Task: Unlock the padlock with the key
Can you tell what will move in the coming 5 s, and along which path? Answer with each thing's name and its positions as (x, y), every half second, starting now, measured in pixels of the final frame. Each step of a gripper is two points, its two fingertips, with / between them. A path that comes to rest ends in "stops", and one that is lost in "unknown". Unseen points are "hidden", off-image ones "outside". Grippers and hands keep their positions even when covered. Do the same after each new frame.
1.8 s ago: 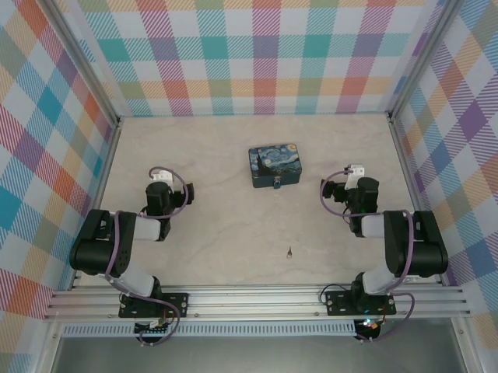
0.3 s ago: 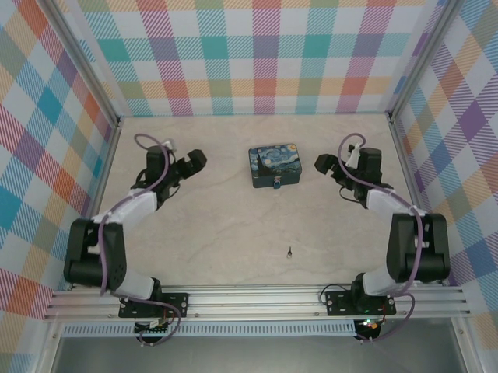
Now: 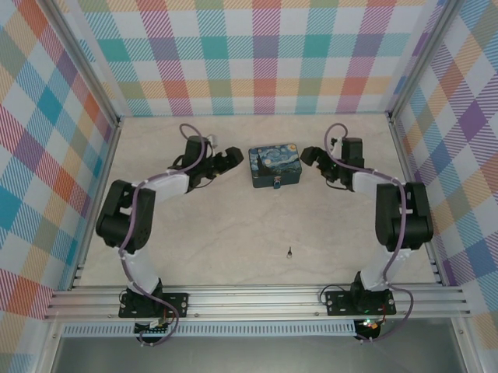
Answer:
blue Starry Night tin box: (275, 166) (275, 166) (265, 173) (261, 179) (257, 185) stops
small blue padlock: (277, 185) (277, 185) (263, 191) (254, 198) (247, 203) stops
robot's left gripper: (224, 166)/(241, 156) (246, 165)/(262, 156) (243, 166)/(259, 158) (228, 173)/(247, 165) (203, 170)/(224, 163) (197, 177)/(219, 170) (197, 177)/(219, 170) (197, 178)/(219, 172) (194, 178)/(217, 172) (196, 181)/(217, 172) (218, 196)/(223, 175)
robot's right gripper: (302, 156)/(317, 168) (286, 153)/(299, 162) (274, 168)/(288, 175) (272, 189)/(290, 195) (286, 226)/(306, 231) (288, 252)/(300, 254) (288, 253)/(296, 255) (288, 254)/(295, 255) (283, 255)/(283, 255) (282, 240)/(282, 240) (273, 209)/(273, 209)

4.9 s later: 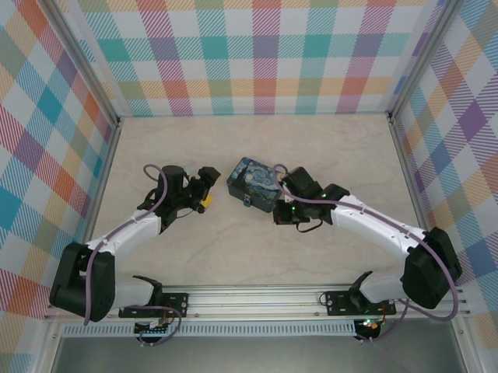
robot's left gripper: (212, 196)/(220, 176) (240, 194)/(236, 175) (248, 189)/(244, 174) (247, 187)/(244, 177) (245, 188)/(243, 180) (245, 189)/(243, 179) (246, 189)/(244, 180) (245, 184)/(244, 183) (245, 181)/(245, 181) (239, 144)/(240, 143) (246, 142)/(246, 142)
robot's right gripper: (276, 217)/(276, 217) (255, 182)/(255, 182) (243, 178)/(243, 178) (243, 181)/(243, 181) (244, 179)/(244, 179) (245, 181)/(245, 181) (243, 181)/(243, 181) (244, 183)/(244, 183) (251, 188)/(253, 188) (264, 180)/(270, 179) (256, 163)/(259, 158)

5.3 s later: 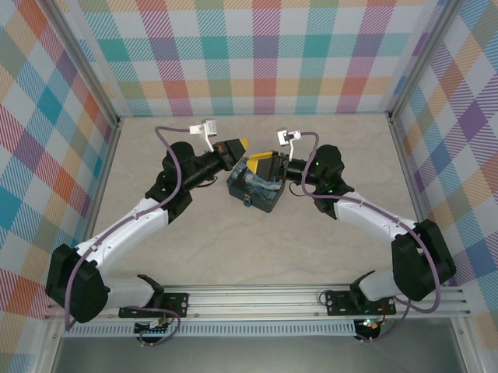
small metal key: (247, 151) (247, 149) (247, 149) (247, 149) (251, 164) (256, 178) (261, 185) stops
robot's left gripper: (246, 141)/(247, 141) (247, 139)/(247, 139) (248, 139)/(248, 139) (247, 138)/(247, 138) (226, 141)/(236, 139) (217, 195)/(228, 190) (228, 203)/(241, 200) (238, 200)/(246, 199) (245, 197)/(252, 197) (250, 197)/(257, 199) (250, 197)/(260, 201)
robot's right gripper: (248, 163)/(250, 159) (244, 157)/(245, 154) (243, 154)/(243, 153) (243, 153)/(243, 153) (250, 165)/(251, 165) (257, 187)/(257, 187) (264, 186)/(264, 186) stops

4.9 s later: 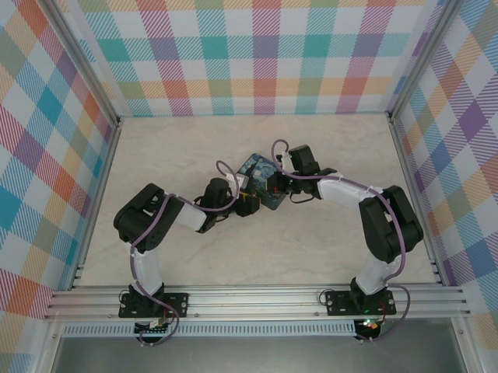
robot's left gripper: (250, 197)/(260, 201) (252, 196)/(259, 199) (255, 198)/(260, 199) (260, 204)/(263, 203) (264, 202)/(267, 200) stops
robot's right gripper: (267, 187)/(267, 187) (267, 187)/(267, 187) (271, 187)/(271, 187) (283, 215)/(283, 215) (279, 225)/(279, 225) (274, 215)/(274, 215) (274, 215)/(274, 215) (274, 212)/(274, 211) (272, 208)/(272, 207) stops

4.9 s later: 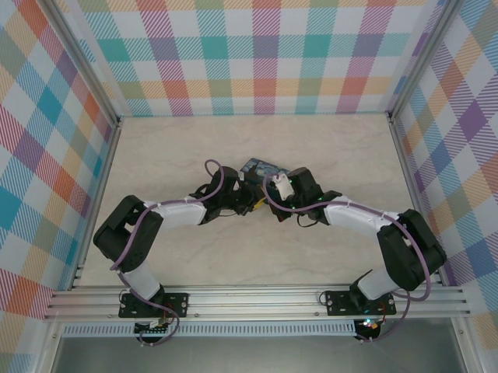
robot's right gripper: (271, 206)/(271, 205) (271, 204)/(271, 204) (272, 202)/(272, 202) (274, 201)/(274, 201) (271, 199)/(271, 199) (269, 197)/(270, 196) (276, 202)/(283, 198) (273, 208)/(277, 206) (269, 205)/(273, 204) (266, 202)/(272, 201) (270, 204)/(276, 203)

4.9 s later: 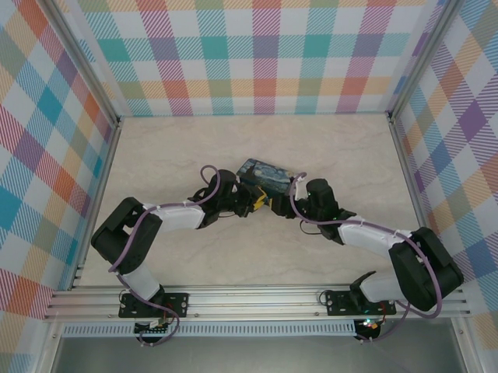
robot's right gripper: (270, 202)/(277, 201) (268, 206)/(275, 206) (268, 201)/(271, 201) (269, 199)/(270, 199) (266, 198)/(267, 198) (271, 204)/(278, 203) (273, 208)/(283, 202) (267, 205)/(275, 202) (268, 202)/(274, 202) (267, 198)/(272, 198) (269, 196)/(271, 196)

